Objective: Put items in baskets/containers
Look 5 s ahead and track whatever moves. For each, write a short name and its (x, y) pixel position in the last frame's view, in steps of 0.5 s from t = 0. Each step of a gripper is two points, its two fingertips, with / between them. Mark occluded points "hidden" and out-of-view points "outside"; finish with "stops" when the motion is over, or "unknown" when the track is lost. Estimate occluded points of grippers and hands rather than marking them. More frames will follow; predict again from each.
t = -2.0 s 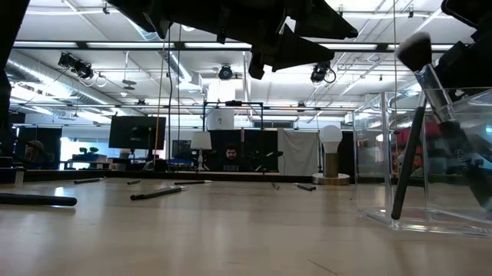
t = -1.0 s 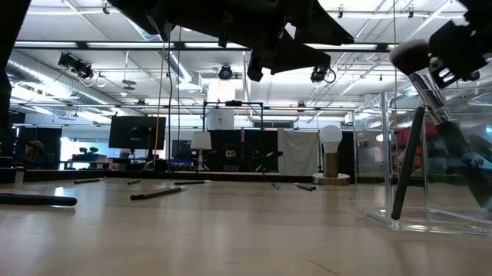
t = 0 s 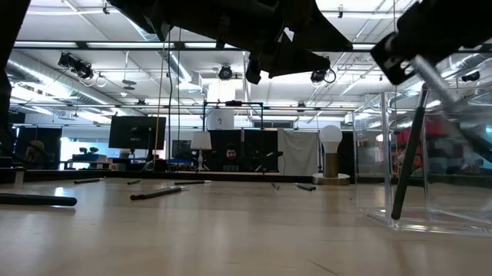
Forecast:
large powder brush: (452, 107) (467, 92) (475, 88) (478, 92) (480, 97) hidden hidden hidden hidden hidden hidden
robot's left gripper: (329, 65)/(348, 48) (328, 68)/(347, 51) (327, 68)/(347, 51) (326, 69)/(346, 52) (325, 69)/(345, 53) (325, 69)/(345, 53) (325, 69)/(345, 53) (325, 69)/(345, 53) (302, 81)/(323, 68) (139, 111)/(157, 106) (20, 110)/(68, 97)
robot's right gripper: (398, 45)/(396, 47) (420, 31)/(419, 32) (424, 41)/(424, 42) (427, 50)/(426, 51) (445, 56)/(438, 63) (473, 39)/(434, 69) (483, 56)/(437, 86) (469, 83)/(445, 99) (460, 24)/(440, 38) (464, 62)/(445, 72) (464, 61)/(444, 71)

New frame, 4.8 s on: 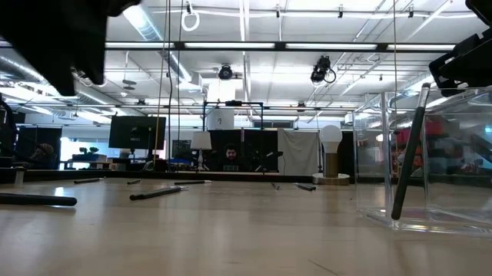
blush brush with brown bristles: (35, 199) (35, 199) (35, 199) (35, 199) (30, 200) (33, 192) (37, 189) (38, 189) (38, 189) (40, 190) (57, 194)
robot's left gripper: (70, 95)/(97, 84) outside/(53, 140) outside outside outside (31, 188)/(31, 188) (27, 152)/(32, 155) (27, 166)/(48, 167) (36, 191)/(50, 192) (38, 195)/(40, 196) (73, 176)/(73, 176)
robot's right gripper: (465, 62)/(445, 72) (464, 61)/(444, 70) (464, 57)/(444, 67) (464, 57)/(444, 67) (464, 57)/(444, 67) (464, 57)/(444, 67) (464, 57)/(444, 67) (459, 57)/(440, 67) (457, 56)/(439, 66) (457, 52)/(439, 63) (457, 52)/(439, 62)

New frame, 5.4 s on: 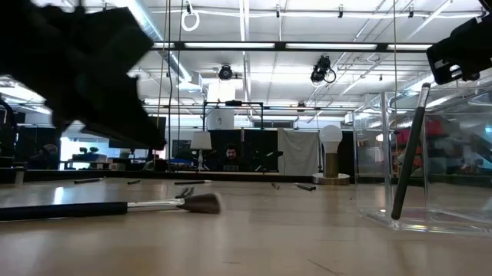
blush brush with brown bristles: (108, 208) (108, 208) (108, 208) (108, 207) (108, 203) (126, 175) (232, 107) (285, 67) (327, 35) (339, 37) (383, 45)
medium black makeup brush: (185, 193) (216, 193) (248, 195) (275, 196) (301, 196) (325, 196) (347, 198) (363, 198) (377, 199) (387, 199) (392, 199)
robot's left gripper: (166, 145)/(166, 145) (166, 158)/(167, 151) (107, 228)/(104, 237) (78, 245)/(74, 253) (95, 229)/(95, 230) (139, 174)/(140, 174) (246, 104)/(247, 103) (338, 28)/(339, 25) (338, 35)/(340, 31) (338, 37)/(340, 31) (310, 67)/(322, 38)
robot's right gripper: (458, 40)/(438, 51) (458, 41)/(438, 51) (458, 41)/(438, 51) (458, 41)/(438, 51) (458, 43)/(438, 52) (458, 43)/(438, 52) outside/(434, 1) (444, 16)/(406, 8) (380, 37)/(365, 20) (368, 37)/(367, 36) (417, 24)/(417, 24)

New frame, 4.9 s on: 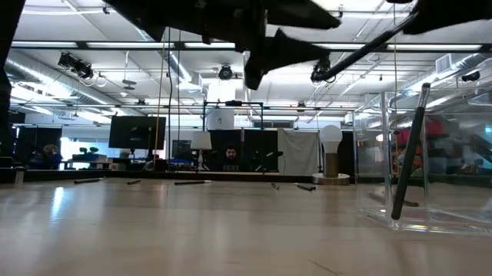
blush brush with brown bristles: (381, 40) (389, 66) (397, 92) (402, 116) (401, 129) (399, 141) stops
robot's left gripper: (328, 54)/(338, 26) (258, 81)/(272, 66) (252, 75)/(267, 63) (252, 75)/(266, 63) (250, 75)/(266, 63) (241, 114)/(259, 110) (212, 154)/(230, 155) (195, 176)/(213, 177) (191, 177)/(206, 178) (193, 193)/(200, 194) (197, 193)/(199, 193)
robot's right gripper: (410, 33)/(410, 33) (445, 5)/(445, 5) (440, 63)/(440, 63) (426, 61)/(392, 59) outside (434, 29)/(415, 35) (439, 25)/(425, 31) (471, 14)/(451, 22) (472, 1)/(452, 10) (472, 1)/(452, 10) (474, 6)/(453, 14)

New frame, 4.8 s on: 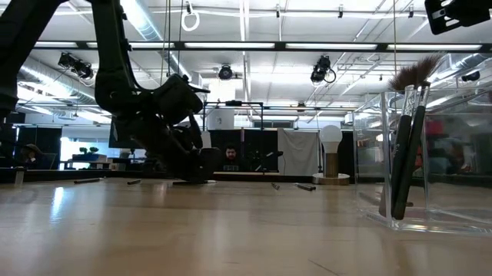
thin black brush with silver tip: (194, 182) (196, 183) (213, 166) (240, 125) (303, 36) (311, 28) (320, 20) (328, 30) (335, 42) hidden hidden
robot's left gripper: (195, 194)/(196, 194) (204, 186)/(205, 186) (223, 167)/(224, 167) (255, 123)/(256, 122) (313, 34)/(314, 32) (327, 12)/(328, 10) (327, 16)/(328, 15) (326, 21)/(329, 18) (324, 36)/(337, 19) (322, 46)/(336, 29) (322, 47)/(336, 30)
robot's right gripper: (473, 3)/(452, 12) (474, 11)/(453, 19) (476, 39)/(455, 46) (475, 33)/(454, 40) (396, 46)/(382, 57) outside/(355, 20) outside/(339, 8) (341, 5)/(341, 6) (371, 10)/(371, 10) outside outside

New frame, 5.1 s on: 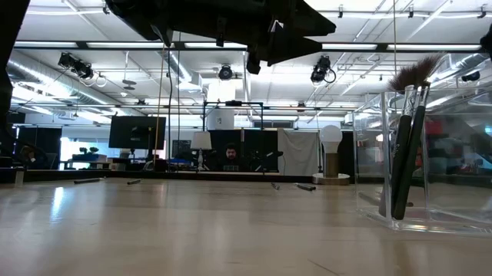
small eyeshadow brush: (275, 186) (275, 186) (275, 186) (275, 186) (275, 186) (275, 186) (277, 186) (276, 186) (269, 187) (266, 188) (263, 188)
robot's left gripper: (322, 47)/(336, 30) (322, 47)/(336, 30) (322, 47)/(336, 30) (322, 46)/(336, 29) (265, 111)/(283, 105) (269, 167)/(289, 160) (272, 185)/(290, 183) (274, 194)/(282, 194) (258, 188)/(263, 189) (240, 189)/(245, 191) (237, 179)/(252, 186)
robot's right gripper: outside outside outside outside outside outside/(487, 17) stops

